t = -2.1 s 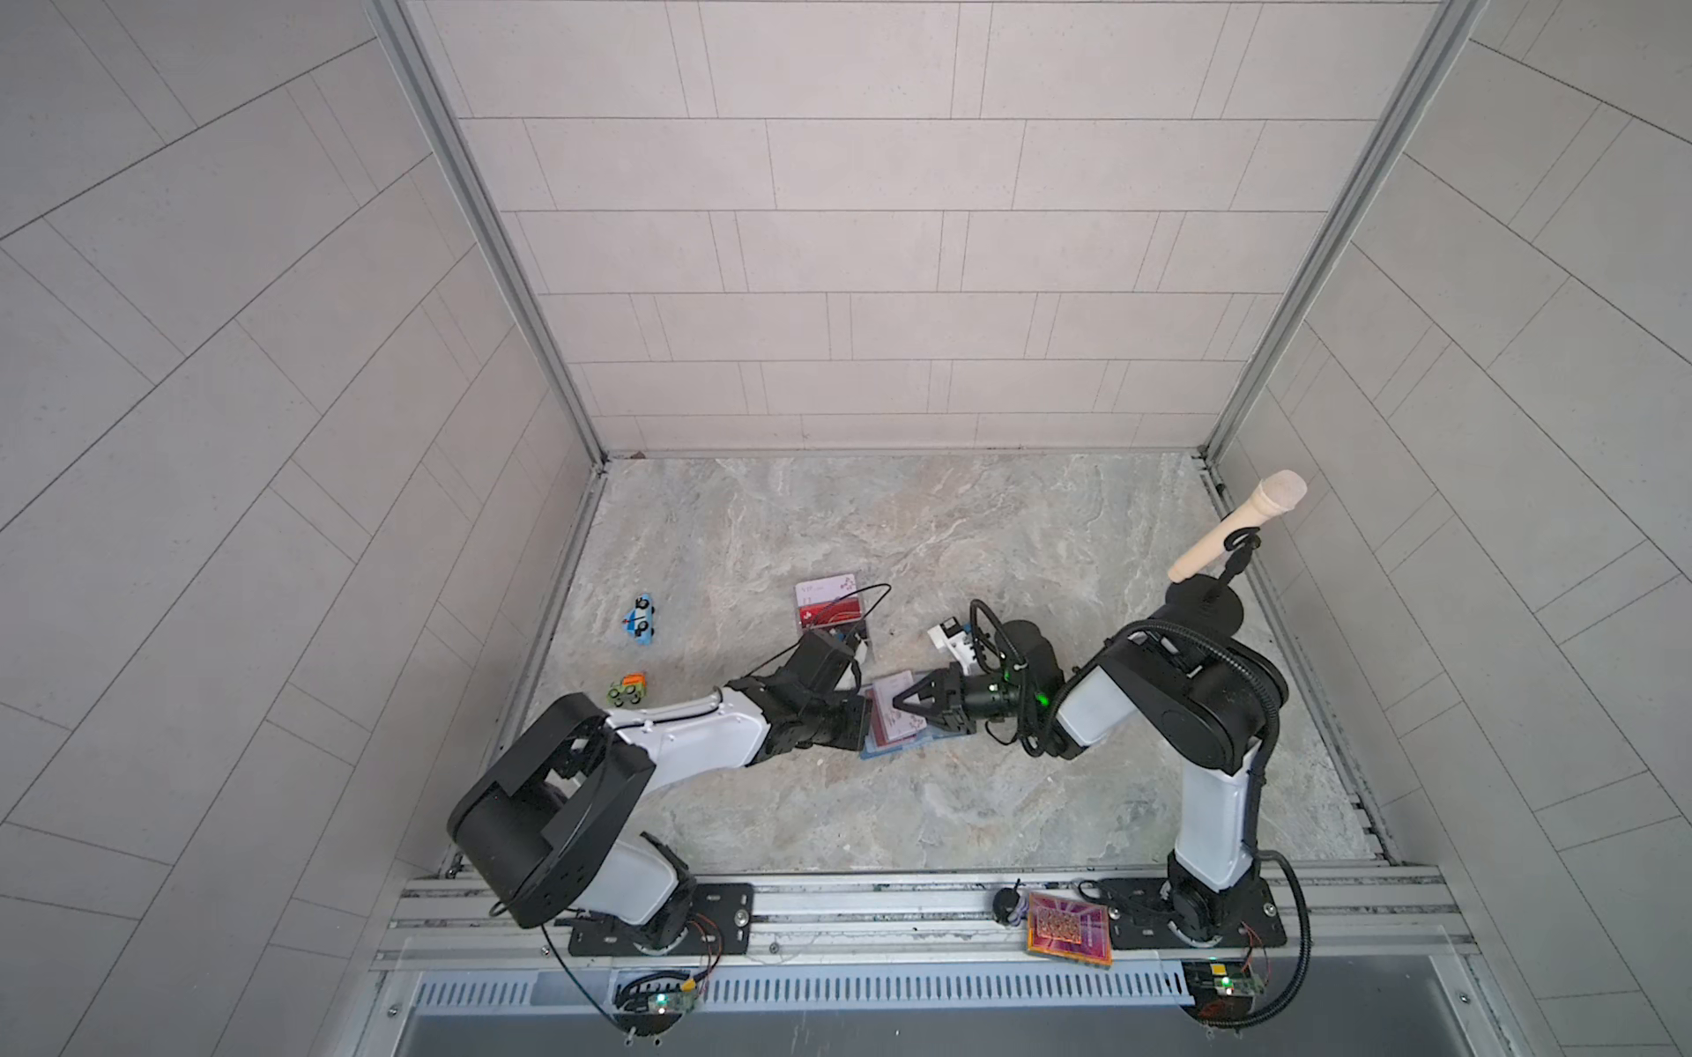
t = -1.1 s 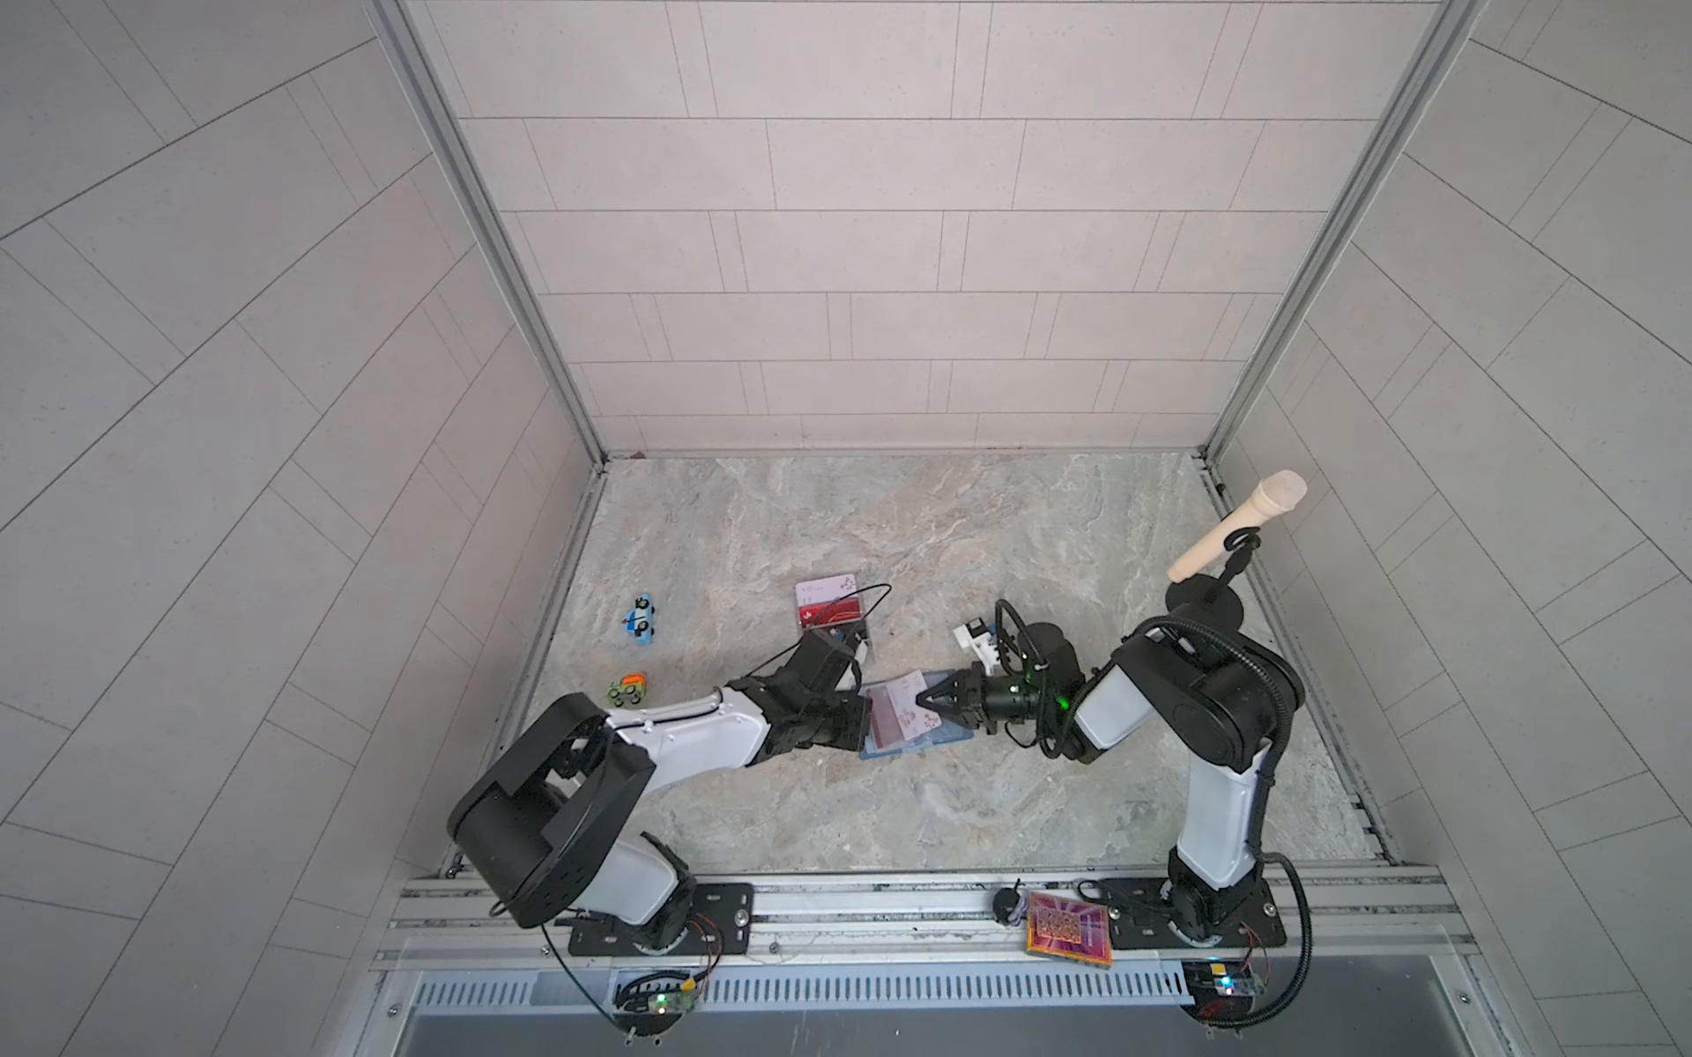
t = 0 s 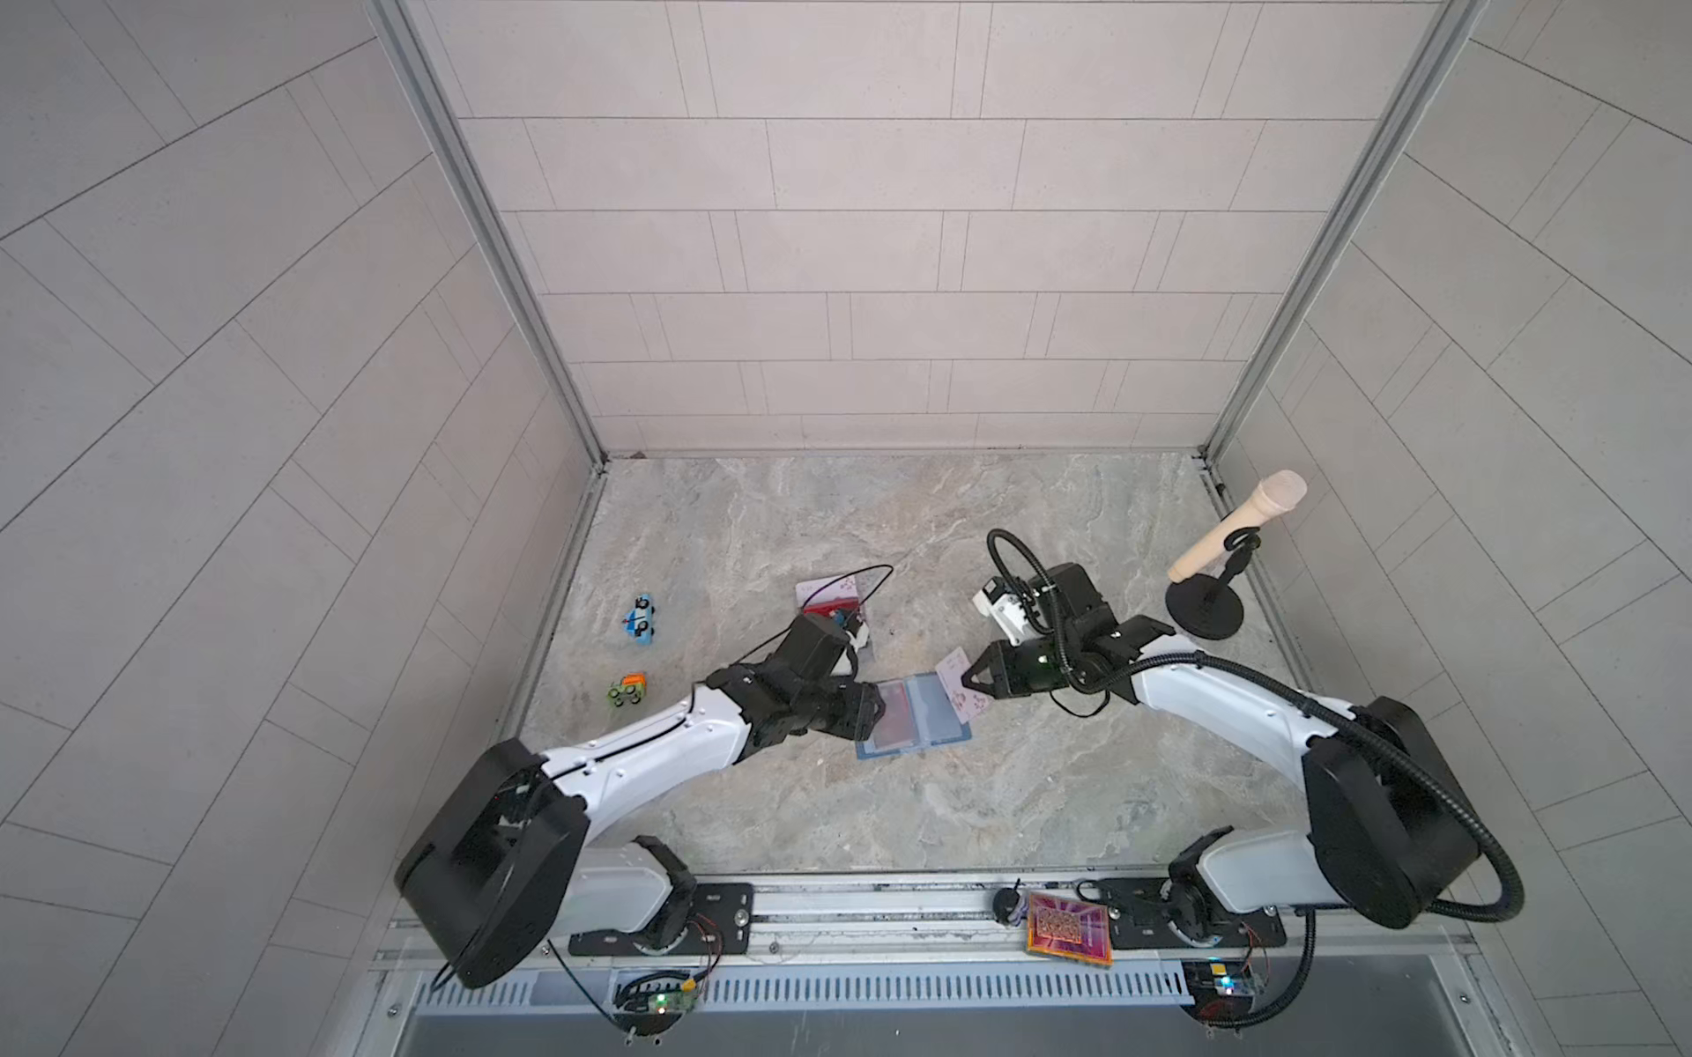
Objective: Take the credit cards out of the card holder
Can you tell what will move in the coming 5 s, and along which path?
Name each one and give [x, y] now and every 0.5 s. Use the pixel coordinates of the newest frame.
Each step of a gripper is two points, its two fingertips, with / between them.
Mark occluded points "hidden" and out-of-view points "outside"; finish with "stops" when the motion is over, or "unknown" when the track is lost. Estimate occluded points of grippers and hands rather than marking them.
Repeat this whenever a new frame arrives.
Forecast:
pale pink credit card: [962, 684] [947, 687] [933, 721] [930, 720] [928, 693] [929, 636] [931, 605] [933, 597] [933, 615] [921, 654] [909, 690]
left gripper: [883, 713]/[883, 703] [920, 687]/[920, 676] [915, 711]/[915, 700] [916, 708]/[916, 700] [915, 682]/[915, 677] [912, 632]/[912, 626] [913, 606]/[913, 600] [915, 600]/[915, 595] [913, 622]/[913, 617] [908, 662]/[908, 657] [899, 694]/[899, 688]
right gripper: [960, 684]/[960, 679] [941, 687]/[941, 682] [933, 719]/[931, 713] [932, 717]/[931, 712] [938, 700]/[941, 690] [945, 656]/[951, 642] [942, 622]/[943, 615] [949, 613]/[949, 608] [951, 628]/[951, 623] [941, 663]/[943, 657] [935, 695]/[936, 685]

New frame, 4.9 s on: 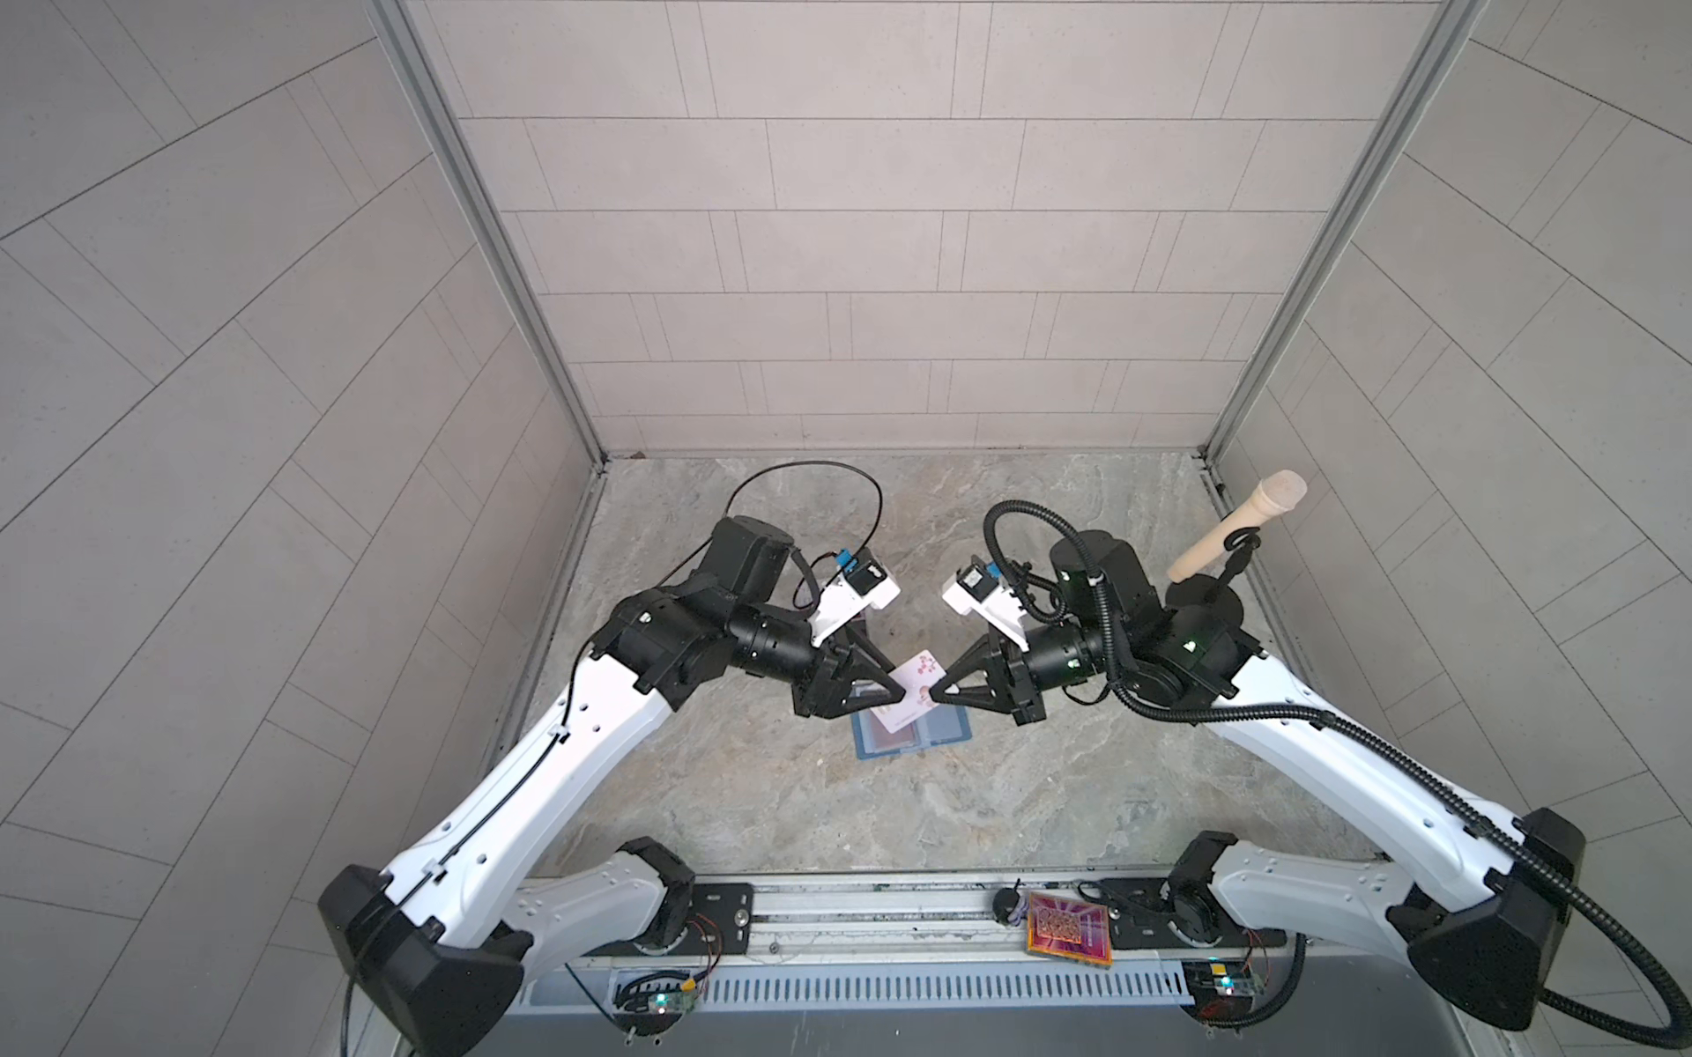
pale pink credit card: [909, 690] hidden hidden [833, 587] stops
left gripper: [904, 698]/[904, 692] [877, 677]/[879, 672] [850, 657]/[854, 652] [817, 605]/[822, 600] [819, 600]/[824, 595] [821, 594]/[827, 591] [821, 592]/[826, 589] [818, 592]/[823, 589] [813, 592]/[825, 588] [803, 583]/[828, 572] [810, 603]/[833, 584]
right gripper: [931, 695]/[933, 687] [951, 693]/[947, 678] [971, 691]/[960, 670] [994, 692]/[978, 663] [1000, 696]/[984, 667] [1005, 699]/[989, 670] [1008, 702]/[992, 673] [1009, 704]/[994, 675] [1008, 705]/[992, 676] [1000, 705]/[984, 676] [975, 712]/[960, 685]

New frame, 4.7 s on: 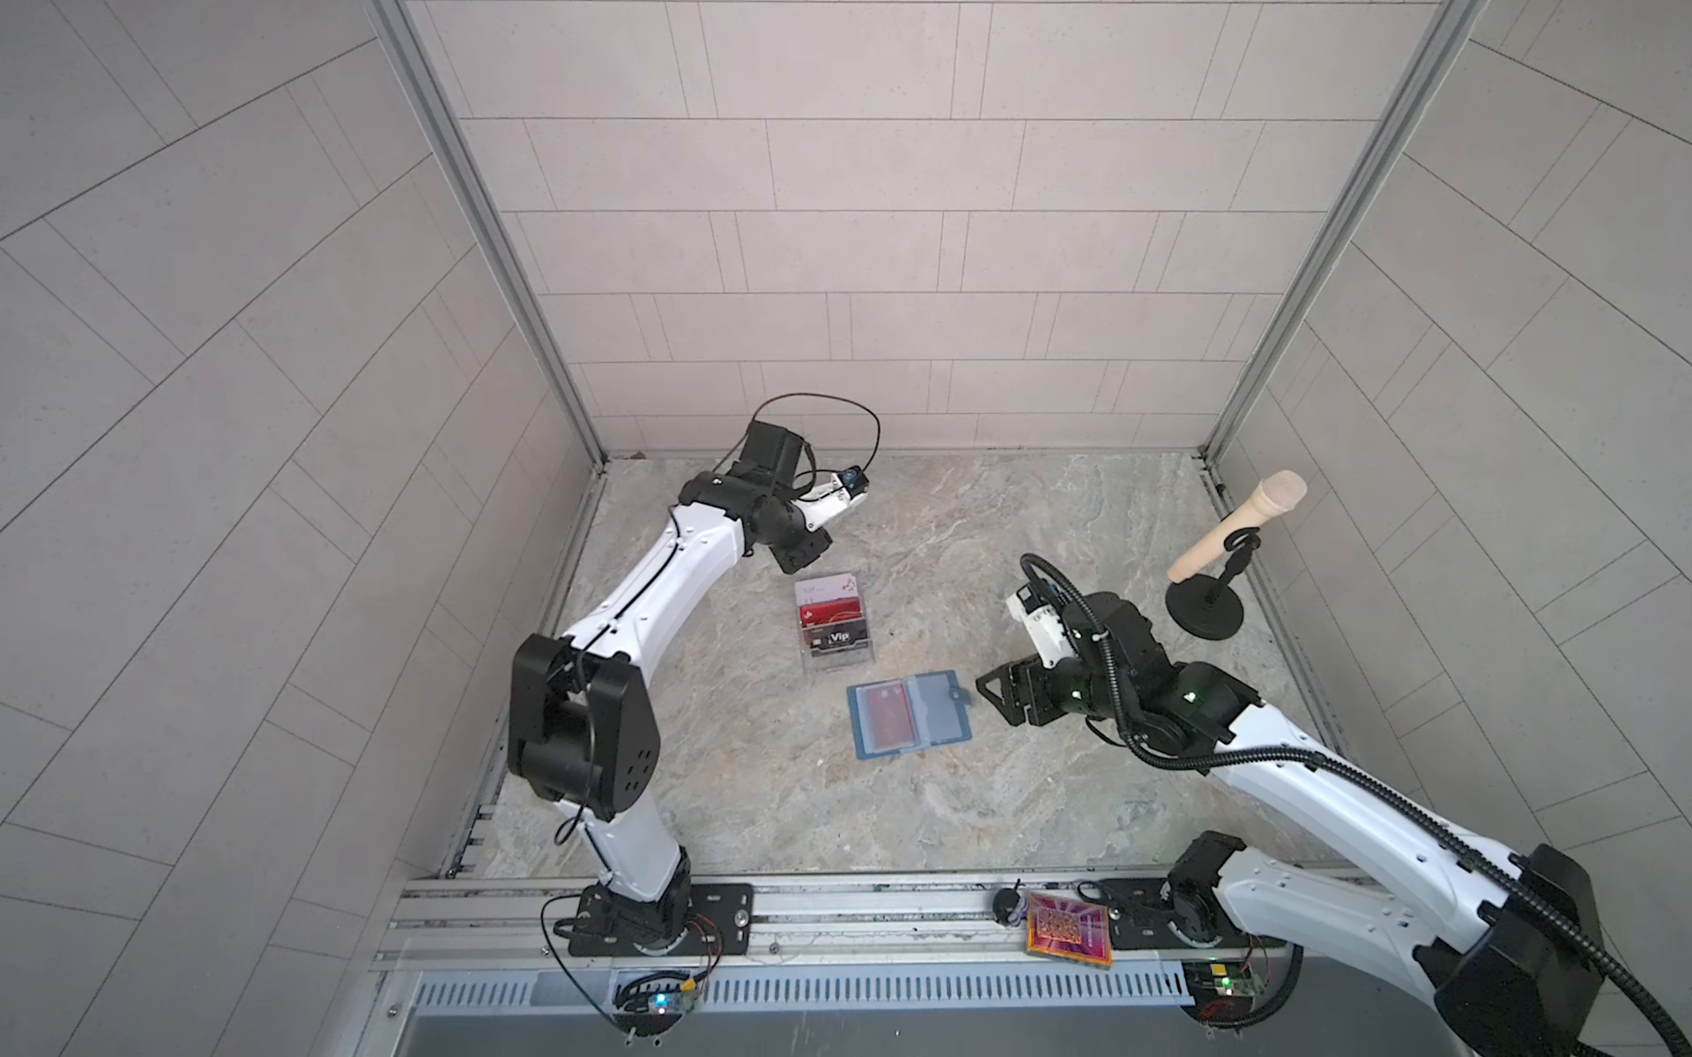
left gripper: [796, 565]/[825, 547] [820, 628]/[838, 609] [844, 690]/[851, 672] [857, 713]/[861, 699] [859, 722]/[860, 711] stops
right gripper: [991, 708]/[976, 679] [964, 714]/[950, 689] [936, 720]/[925, 698] [917, 730]/[907, 709] [898, 738]/[887, 719] [886, 739]/[878, 721] [877, 738]/[871, 721] [875, 733]/[871, 721] [876, 729]/[874, 721] [899, 725]/[895, 716] [922, 721]/[917, 710]

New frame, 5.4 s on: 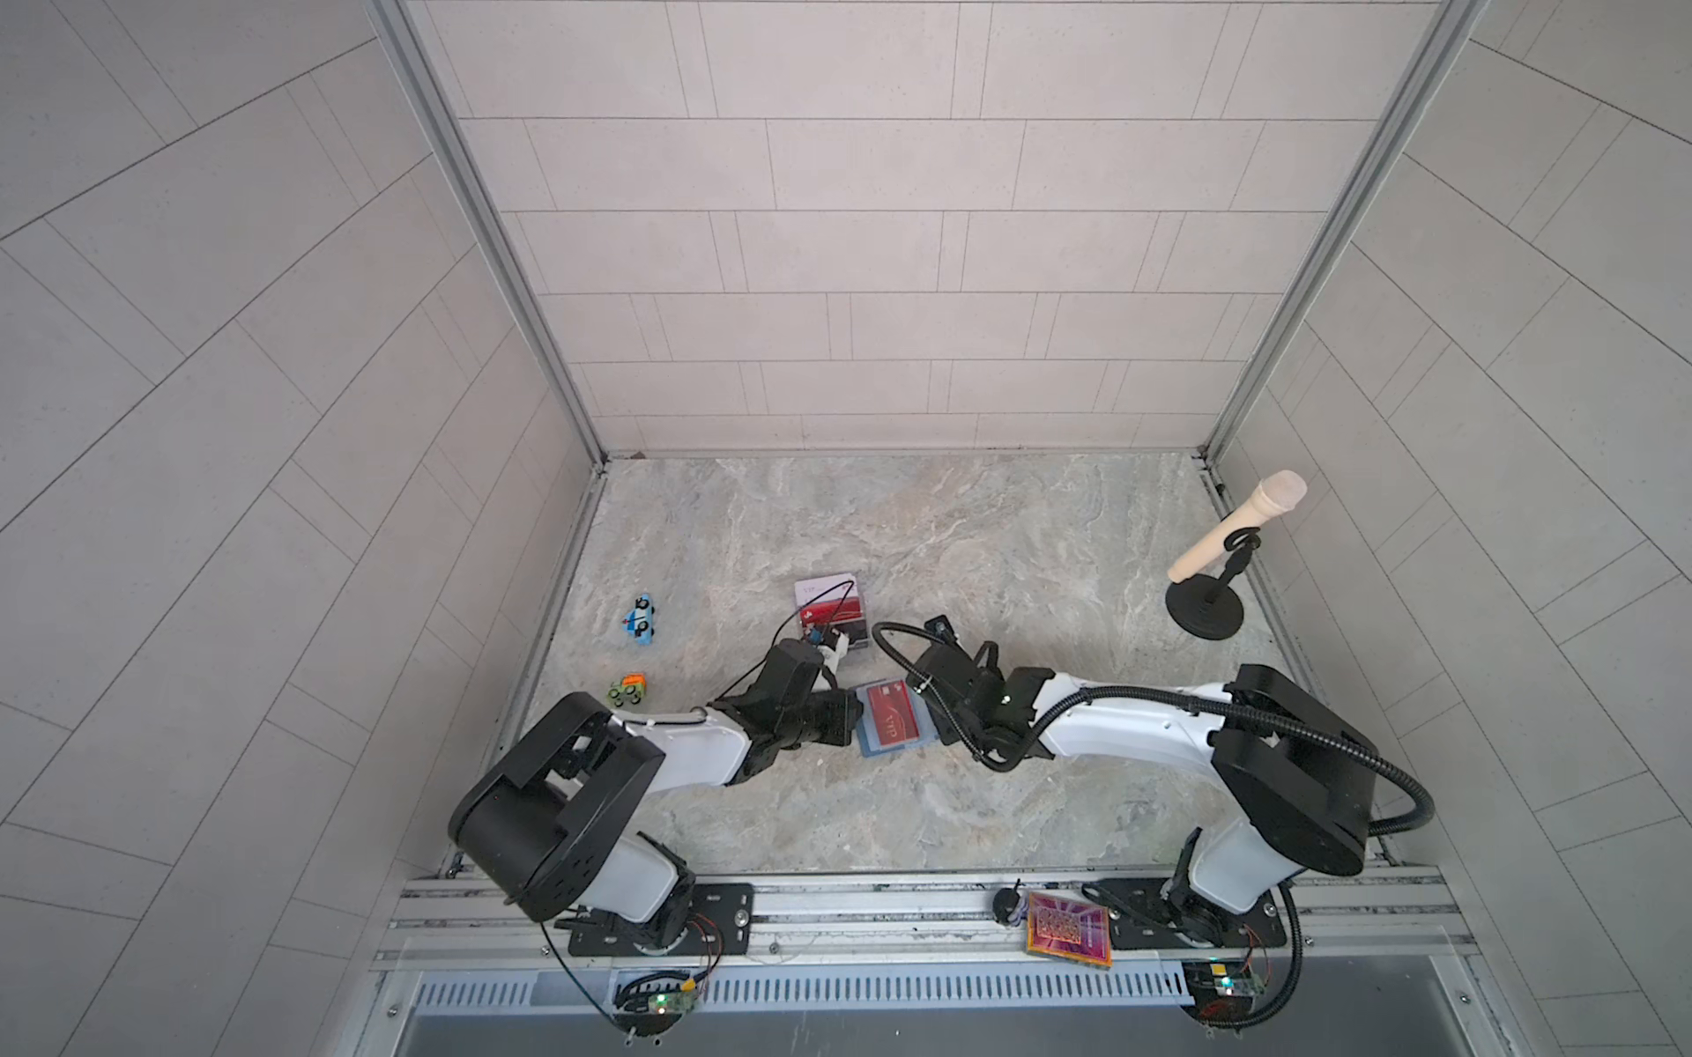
right gripper: [931, 721]/[925, 708] [927, 722]/[919, 702] [914, 715]/[907, 696] [907, 711]/[904, 696] [901, 712]/[901, 701] [901, 710]/[901, 702] [898, 708]/[898, 700] [892, 706]/[892, 698] stops

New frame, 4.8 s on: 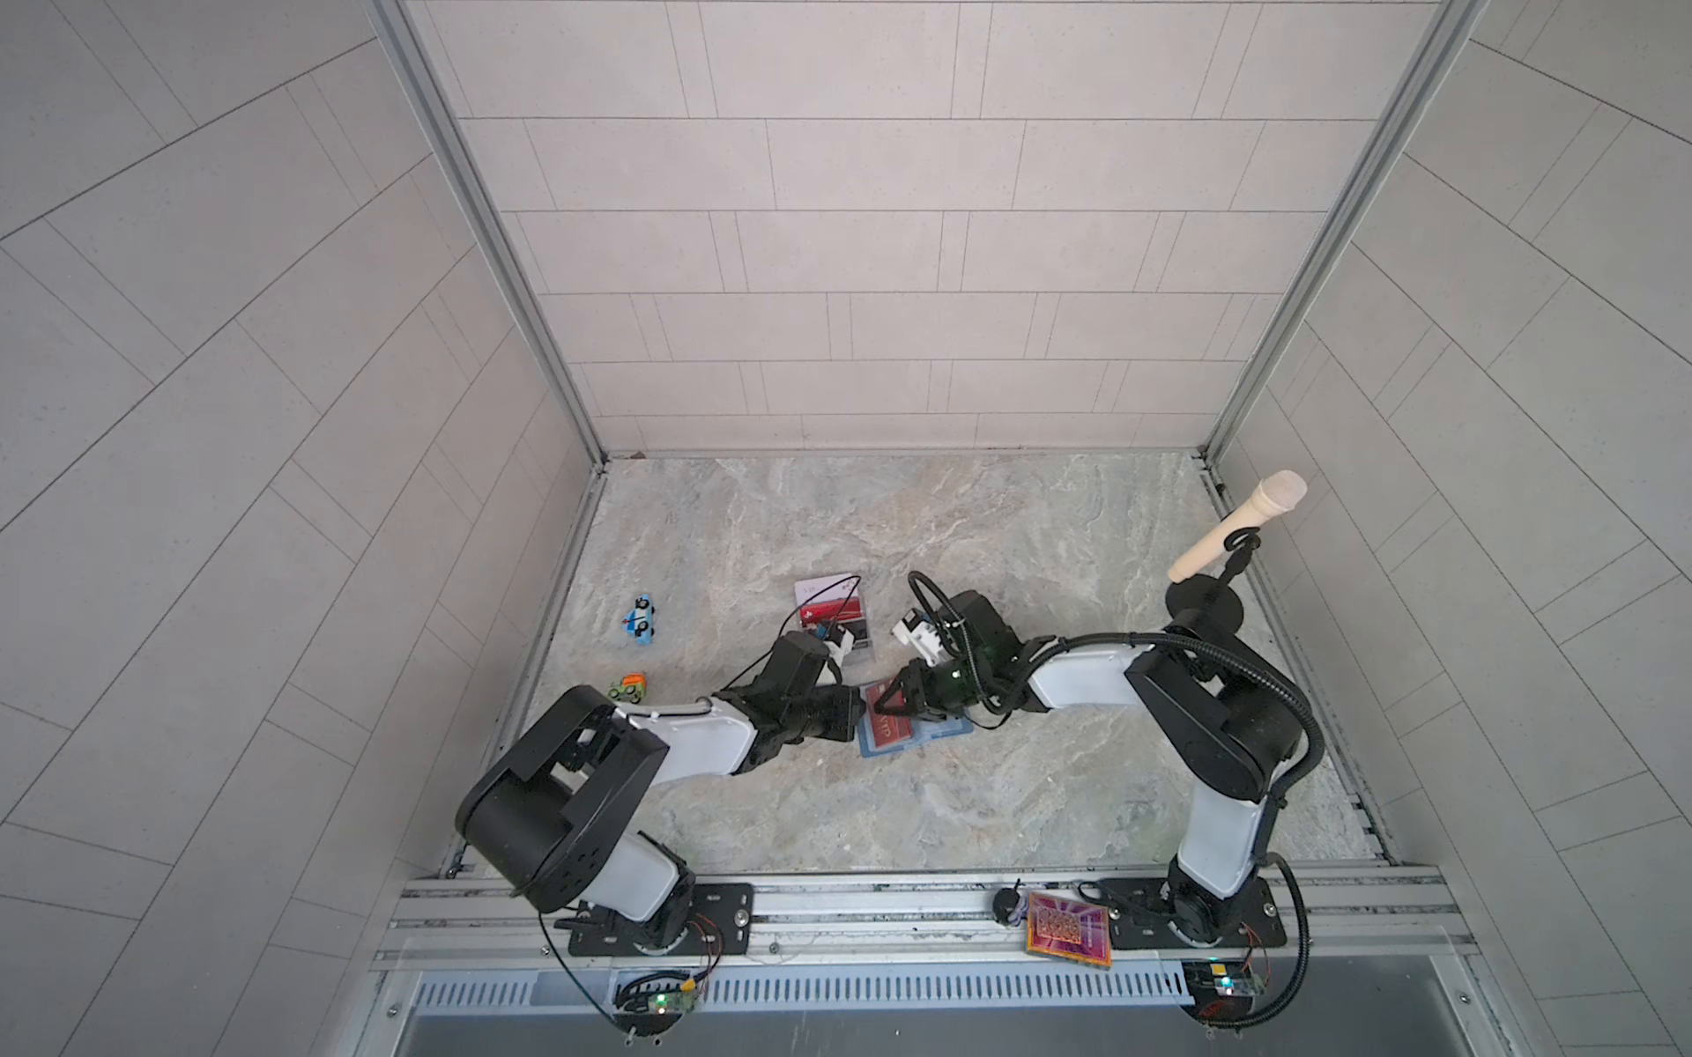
red credit card: [891, 711] [899, 706] [911, 702] [923, 700] [939, 692] [947, 690] [942, 716] [934, 737] [927, 736] [922, 713] [920, 659]
left gripper: [862, 719]/[862, 708] [862, 719]/[862, 708] [864, 719]/[864, 708] [864, 719]/[864, 708] [869, 709]/[871, 699] [898, 692]/[899, 681] [915, 717]/[917, 707] [914, 730]/[914, 720] [911, 721]/[911, 714] [907, 698]/[907, 693] [902, 653]/[902, 648]
right gripper: [875, 711]/[875, 706] [888, 703]/[888, 698] [903, 699]/[903, 694] [919, 699]/[919, 694] [936, 694]/[936, 689] [944, 693]/[944, 688] [942, 718]/[942, 713] [932, 737]/[932, 731] [924, 736]/[924, 728] [924, 717]/[925, 709] [935, 673]/[937, 664]

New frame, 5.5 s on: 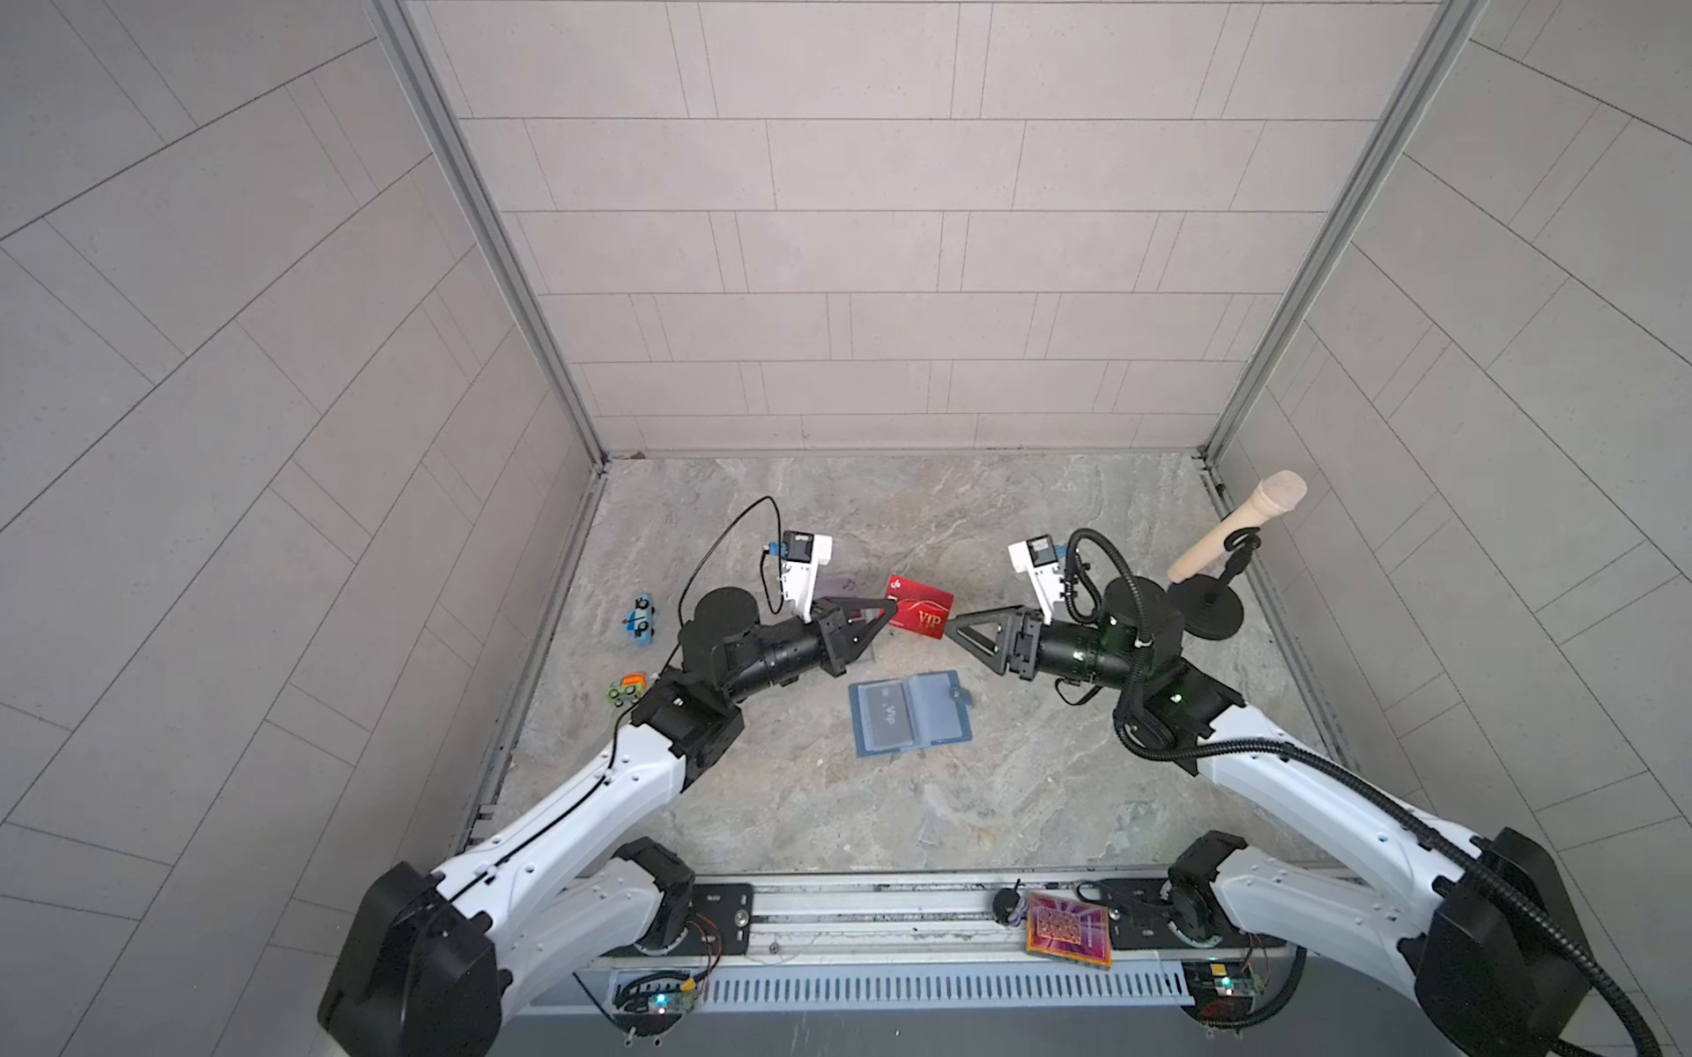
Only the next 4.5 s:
red credit card: [917, 605] [916, 596] [915, 588] [915, 584] [912, 594] [910, 661] [892, 712] [884, 719] [881, 719] [860, 690]
left gripper: [896, 608]/[896, 602] [895, 600]/[894, 595] [894, 592]/[892, 587] [891, 589]/[889, 582] [884, 614]/[881, 601] [871, 653]/[873, 640] [870, 708]/[877, 688] [874, 717]/[880, 706] [877, 716]/[880, 710] [855, 687]/[857, 682]
right gripper: [947, 629]/[949, 618] [942, 618]/[944, 610] [938, 607]/[938, 601] [938, 602]/[938, 597] [936, 610]/[936, 605] [941, 667]/[941, 662] [926, 710]/[926, 705] [917, 717]/[917, 711] [915, 714]/[915, 707] [925, 703]/[940, 672]

